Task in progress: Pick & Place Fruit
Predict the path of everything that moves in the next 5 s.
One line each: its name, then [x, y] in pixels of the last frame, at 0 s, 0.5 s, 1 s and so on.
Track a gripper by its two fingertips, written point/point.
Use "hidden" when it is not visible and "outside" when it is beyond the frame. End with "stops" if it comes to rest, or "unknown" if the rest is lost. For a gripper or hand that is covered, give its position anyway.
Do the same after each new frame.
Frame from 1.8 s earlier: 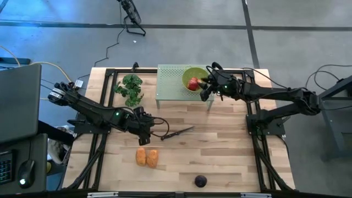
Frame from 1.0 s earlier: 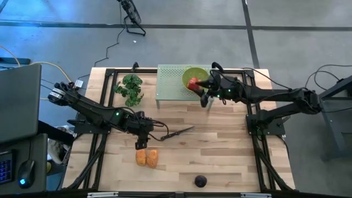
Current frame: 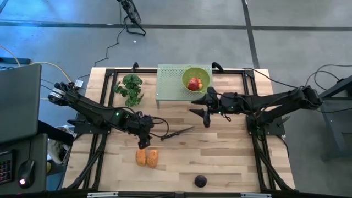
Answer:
robot's left gripper: [150, 127]/[152, 137] [148, 133]/[152, 142] [147, 143]/[152, 150] [134, 149]/[142, 154] [136, 153]/[144, 158] [137, 154]/[146, 157] [135, 155]/[145, 158] [134, 156]/[144, 159] [134, 157]/[143, 161] [135, 157]/[142, 161] [134, 153]/[141, 158]
robot's right gripper: [190, 110]/[191, 103] [193, 123]/[194, 116] [195, 130]/[196, 122] stops

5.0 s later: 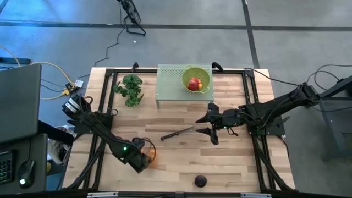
orange potato: [142, 153] [142, 147] [145, 134] [157, 116] [171, 95] [175, 75] [178, 67] [184, 68] [188, 69] [189, 72] [195, 73]
robot's left gripper: [134, 153]/[141, 158] [138, 146]/[144, 151] [143, 133]/[148, 139] [156, 113]/[161, 119] [170, 93]/[173, 99] [171, 70]/[175, 77] [177, 63]/[181, 71] [187, 64]/[191, 72] [185, 65]/[190, 73] [186, 67]/[190, 76] [186, 66]/[191, 78]
robot's right gripper: [196, 130]/[196, 123] [196, 130]/[196, 123] [200, 136]/[200, 129] [205, 142]/[205, 134] [206, 143]/[205, 136] [205, 141]/[205, 133] stops

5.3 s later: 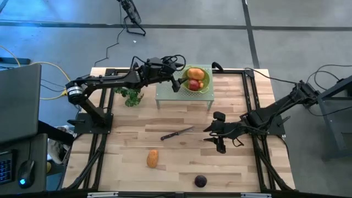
dark purple plum: [201, 181] [201, 181] [201, 181] [201, 181] [201, 181] [201, 181] [201, 181] [201, 181] [200, 181] [200, 180] [200, 171]
robot's left gripper: [184, 65]/[189, 77] [180, 80]/[182, 94] [177, 105]/[177, 120] [174, 123]/[173, 139] [166, 127]/[167, 142] [157, 126]/[161, 140] stops
robot's right gripper: [204, 139]/[204, 132] [207, 152]/[205, 145] [206, 153]/[203, 146] [203, 158]/[198, 147] [202, 174]/[195, 159] [203, 183]/[196, 167] [203, 186]/[196, 171] [204, 187]/[197, 173] [203, 188]/[196, 174] [201, 185]/[198, 175] [201, 183]/[197, 175]

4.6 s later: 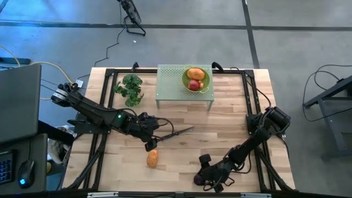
dark purple plum: [200, 180] [200, 169] [200, 159] [199, 136] [197, 103] [203, 79] [203, 78] [203, 80] stops
robot's left gripper: [157, 126]/[161, 140] [157, 127]/[160, 141] [157, 127]/[160, 141] [158, 127]/[159, 141] [158, 126]/[159, 141] [158, 126]/[158, 141] [158, 126]/[158, 141] [158, 127]/[159, 142] [158, 129]/[158, 144] [152, 138]/[159, 148] [146, 151]/[157, 157]
robot's right gripper: [201, 184]/[198, 176] [200, 182]/[197, 173] [201, 167]/[199, 158] [198, 142]/[198, 132] [195, 106]/[198, 97] [199, 82]/[205, 75] [200, 83]/[205, 77] [198, 84]/[206, 76] [199, 86]/[207, 77] [200, 105]/[205, 93] [200, 113]/[204, 100]

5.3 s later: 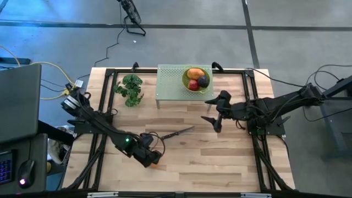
orange potato: [152, 158] [153, 158] [153, 158] [156, 153] [165, 141] [174, 129] [180, 113] [185, 93] [189, 74] [190, 75] [192, 76]
robot's left gripper: [147, 151]/[158, 157] [147, 154]/[158, 159] [146, 156]/[157, 162] [146, 156]/[153, 160] [154, 152]/[159, 157] [170, 132]/[174, 137] [183, 115]/[186, 121] [190, 95]/[193, 101] [189, 72]/[192, 79] [190, 70]/[193, 77] [191, 72]/[194, 80]
robot's right gripper: [201, 116]/[205, 103] [203, 121]/[206, 108] [204, 124]/[207, 111] [206, 129]/[207, 115] [209, 131]/[210, 117] [210, 131]/[212, 117] [210, 131]/[212, 117] [210, 129]/[211, 115] [209, 126]/[211, 113] stops

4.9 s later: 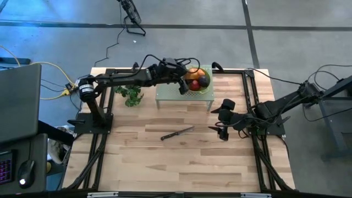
robot's left gripper: [191, 72]/[194, 80] [190, 71]/[194, 81] [189, 69]/[193, 80] [182, 71]/[186, 82] [173, 86]/[177, 97] [170, 113]/[174, 124] [168, 123]/[173, 133] [166, 129]/[171, 138] [167, 130]/[171, 140] [166, 131]/[170, 140] [162, 130]/[165, 139]
robot's right gripper: [209, 126]/[211, 113] [209, 126]/[211, 113] [209, 126]/[211, 113] [209, 126]/[211, 113] [209, 126]/[211, 113] [209, 126]/[211, 113] [210, 131]/[212, 117] [211, 135]/[212, 122] stops

